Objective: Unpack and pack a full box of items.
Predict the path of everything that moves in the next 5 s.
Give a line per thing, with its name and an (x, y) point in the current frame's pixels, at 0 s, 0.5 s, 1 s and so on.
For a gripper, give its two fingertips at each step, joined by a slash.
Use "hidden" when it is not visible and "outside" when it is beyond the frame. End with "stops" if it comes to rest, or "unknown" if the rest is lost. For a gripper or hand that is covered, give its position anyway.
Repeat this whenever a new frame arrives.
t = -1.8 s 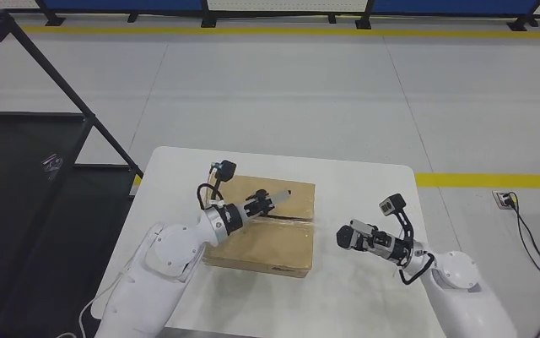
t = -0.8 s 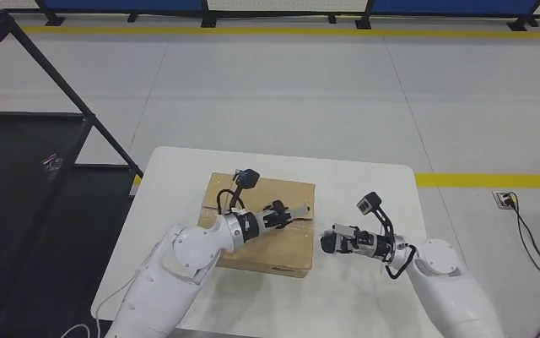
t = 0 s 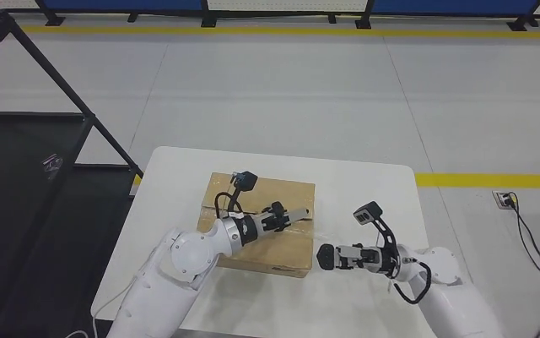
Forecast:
clear tape strip: (268, 224) (268, 224) (267, 221) (263, 221) (261, 219) (259, 215) (258, 213) (257, 211) (258, 210) (261, 209) (262, 209)
robot's left gripper: (280, 211)/(308, 211) (279, 209)/(306, 209) (280, 210)/(306, 211) (277, 210)/(301, 211) (275, 210)/(297, 212) (270, 200)/(290, 199) (269, 195)/(287, 192) (267, 193)/(285, 189) (268, 193)/(286, 189) (261, 189)/(278, 184) (233, 184)/(244, 172)
robot's right gripper: (342, 250)/(318, 255) (331, 241)/(308, 249) (327, 223)/(305, 235) (320, 211)/(303, 226) (332, 212)/(312, 224) (341, 247)/(312, 252) (315, 256)/(304, 232) (293, 261)/(299, 226) (282, 222)/(296, 213) (300, 207)/(300, 207) (305, 201)/(305, 201)

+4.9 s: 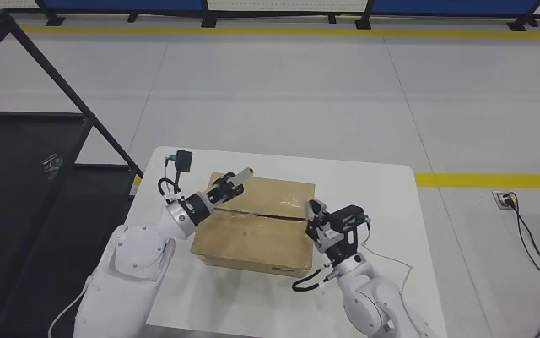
robot's left gripper: (237, 181)/(250, 171) (238, 196)/(257, 189) (241, 195)/(259, 187) (239, 198)/(253, 189) (235, 196)/(250, 185) (243, 201)/(260, 191) (250, 198)/(268, 188) (250, 196)/(268, 186) (252, 198)/(270, 187) (251, 199)/(269, 188) (251, 202)/(269, 191)
robot's right gripper: (304, 202)/(305, 202) (307, 197)/(307, 197) (310, 193)/(310, 193) (313, 187)/(313, 187) (312, 185)/(312, 185) (313, 185)/(313, 185) (315, 188)/(315, 188) (319, 190)/(319, 190) (319, 195)/(319, 195) (319, 199)/(319, 199) (318, 201)/(320, 201)

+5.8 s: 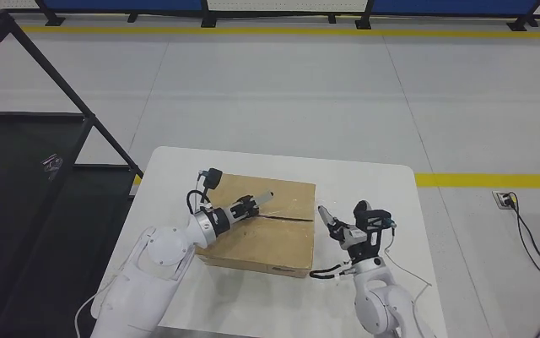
robot's left gripper: (253, 204)/(271, 193) (254, 205)/(271, 194) (259, 204)/(277, 194) (257, 199)/(279, 190) (263, 204)/(285, 197) (272, 210)/(296, 206) (270, 199)/(289, 190) (275, 202)/(299, 195) (284, 212)/(308, 208) (281, 209)/(298, 205) (236, 192)/(233, 182)
robot's right gripper: (316, 208)/(361, 203) (323, 191)/(346, 191) (323, 192)/(342, 188) (339, 202)/(352, 198) (342, 205)/(354, 201) (346, 209)/(356, 205) (348, 210)/(356, 205) (354, 211)/(360, 207) (353, 213)/(358, 208) (351, 226)/(337, 210) (339, 246)/(321, 212)

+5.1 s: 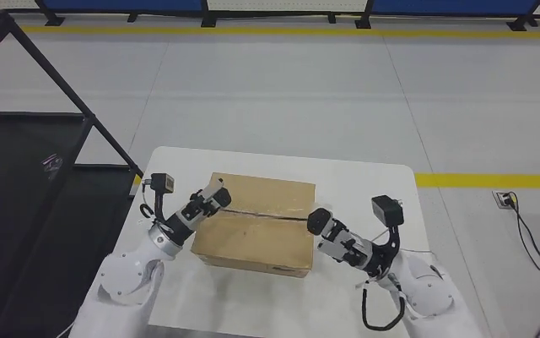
robot's left gripper: (225, 192)/(219, 180) (203, 200)/(190, 188) (242, 205)/(246, 195) (253, 201)/(261, 187) (277, 197)/(296, 185) (288, 204)/(306, 195) (295, 212)/(317, 206) (309, 210)/(334, 204) (317, 211)/(346, 207) (322, 215)/(350, 213) (296, 206)/(317, 195)
robot's right gripper: (323, 248)/(311, 215) (282, 194)/(295, 187) (309, 195)/(312, 190) (324, 213)/(324, 203) (356, 220)/(345, 209) (357, 220)/(345, 209) (358, 221)/(345, 210) (374, 224)/(357, 212) (387, 226)/(366, 213) (389, 225)/(366, 212) (383, 223)/(361, 211)

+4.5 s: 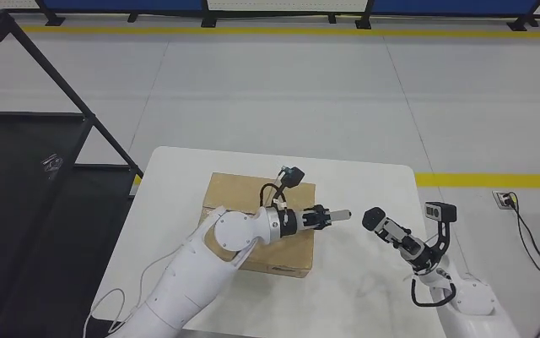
clear tape strip: (265, 216) (265, 216) (265, 216) (265, 216) (263, 216) (262, 216) (262, 216) (262, 216) (262, 216) (257, 216) (254, 216)
robot's left gripper: (322, 215)/(350, 213) (296, 206)/(317, 195) (300, 221)/(325, 215) (307, 215)/(330, 207) (322, 219)/(353, 215) (327, 207)/(352, 200) (214, 180)/(196, 164) (200, 192)/(177, 175) (192, 194)/(166, 177) (181, 200)/(150, 185) (176, 201)/(148, 182)
robot's right gripper: (389, 225)/(366, 212) (383, 223)/(361, 211) (373, 226)/(352, 214) (374, 225)/(352, 212) (426, 243)/(393, 223) (423, 238)/(388, 220) (333, 215)/(319, 213) (282, 215)/(289, 218) (259, 215)/(271, 219) (229, 204)/(246, 215) (212, 201)/(230, 214)

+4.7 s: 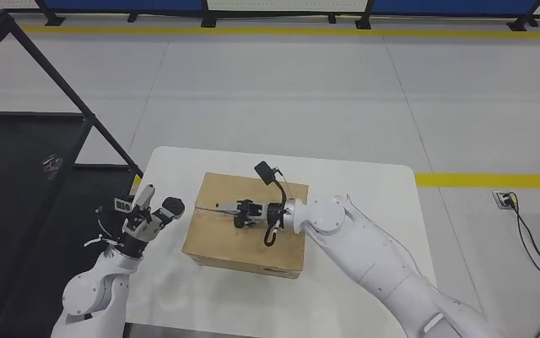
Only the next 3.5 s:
robot's left gripper: (180, 202)/(149, 186) (177, 198)/(148, 179) (183, 193)/(157, 173) (184, 192)/(159, 172) (188, 192)/(164, 171) (187, 195)/(168, 174) (188, 206)/(172, 183) (193, 211)/(178, 188)
robot's right gripper: (218, 204)/(236, 216) (221, 197)/(238, 211) (247, 196)/(258, 210) (268, 206)/(276, 219) (296, 208)/(299, 220) (310, 211)/(310, 225) (305, 211)/(307, 226) (308, 201)/(307, 219)

